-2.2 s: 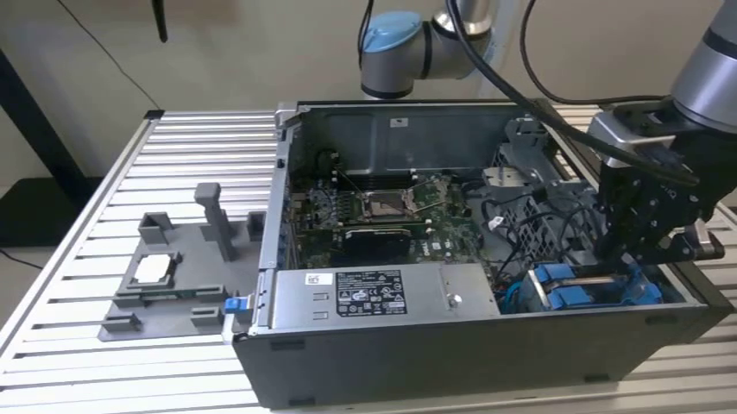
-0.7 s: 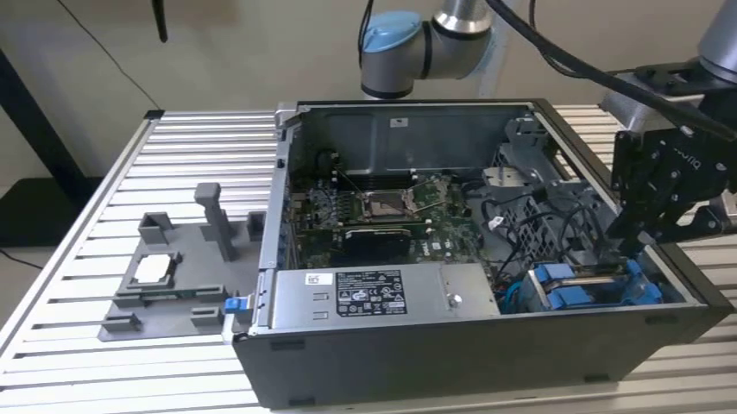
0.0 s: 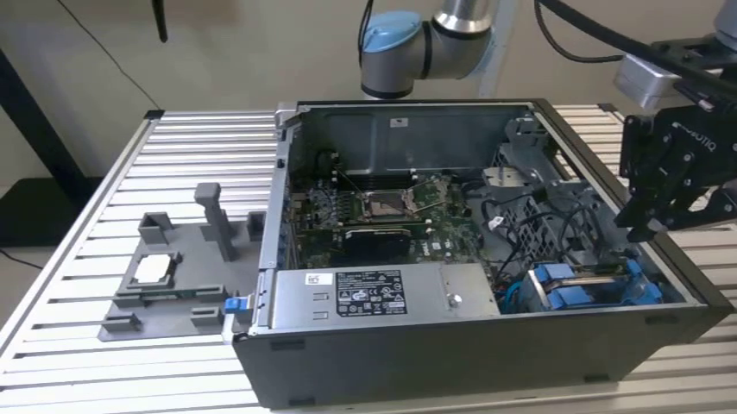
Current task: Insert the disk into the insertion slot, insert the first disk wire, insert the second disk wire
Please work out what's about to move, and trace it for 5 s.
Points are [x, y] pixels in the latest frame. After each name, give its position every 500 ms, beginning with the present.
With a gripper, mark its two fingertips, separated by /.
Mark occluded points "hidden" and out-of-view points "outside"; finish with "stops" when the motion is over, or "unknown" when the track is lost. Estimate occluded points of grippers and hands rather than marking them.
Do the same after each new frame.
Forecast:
gripper: [627, 225]/[638, 238] [630, 221]/[642, 234] [630, 220]/[641, 233] [625, 214]/[636, 227] [617, 205]/[627, 217] [609, 195]/[619, 207] [601, 185]/[610, 196] [600, 185]/[609, 196] [595, 186]/[604, 198] [584, 187]/[593, 198] [572, 188]/[581, 199]

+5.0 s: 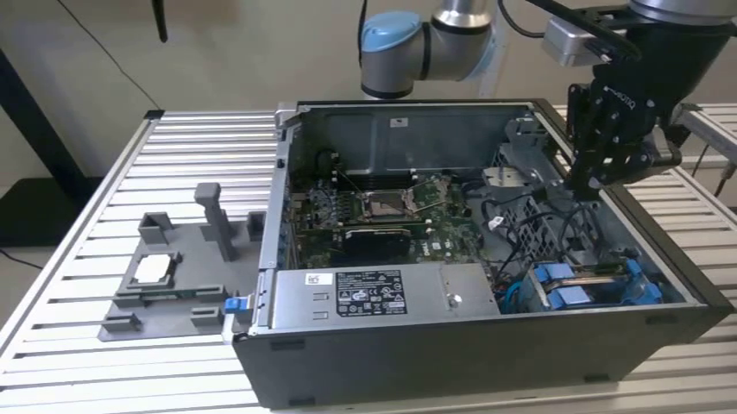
gripper: [572, 188]/[581, 199] [563, 187]/[571, 199] [554, 187]/[562, 199] [548, 186]/[555, 197] [544, 184]/[552, 195] [541, 182]/[549, 193] [537, 186]/[544, 197] [527, 188]/[535, 199] [524, 190]/[531, 200] stops

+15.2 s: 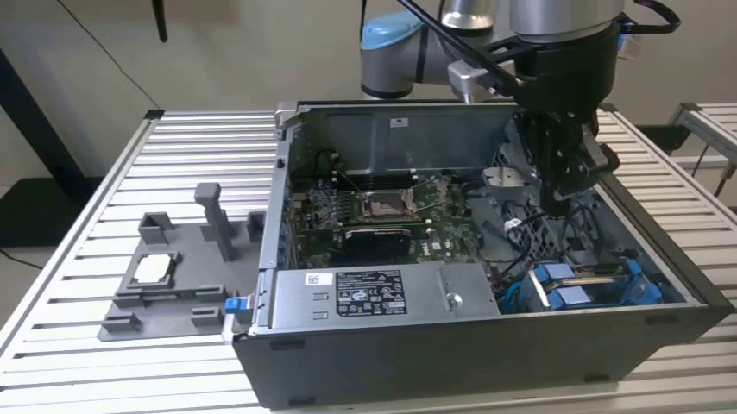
black disk cable with white tag: [517, 221] [523, 222] [528, 224] [533, 225] stops
gripper: [552, 208]/[555, 211] [560, 212]/[564, 215] [569, 216]/[573, 220] [578, 221]/[582, 225] [585, 229]/[589, 233] [590, 234]/[594, 238] [582, 225]/[585, 229] [575, 215]/[578, 220] [574, 212]/[577, 216] [581, 218]/[584, 223] [588, 226]/[591, 230]

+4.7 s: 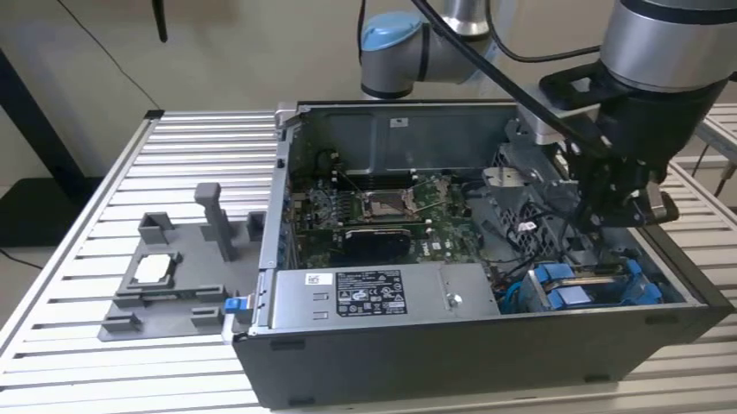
gripper: [584, 221]/[587, 226] [589, 230]/[592, 234] [591, 238]/[594, 243] [591, 242]/[594, 247] [592, 245]/[596, 250] [592, 248]/[595, 253] [592, 248]/[595, 253] [590, 251]/[593, 256] [588, 254]/[592, 259] stops

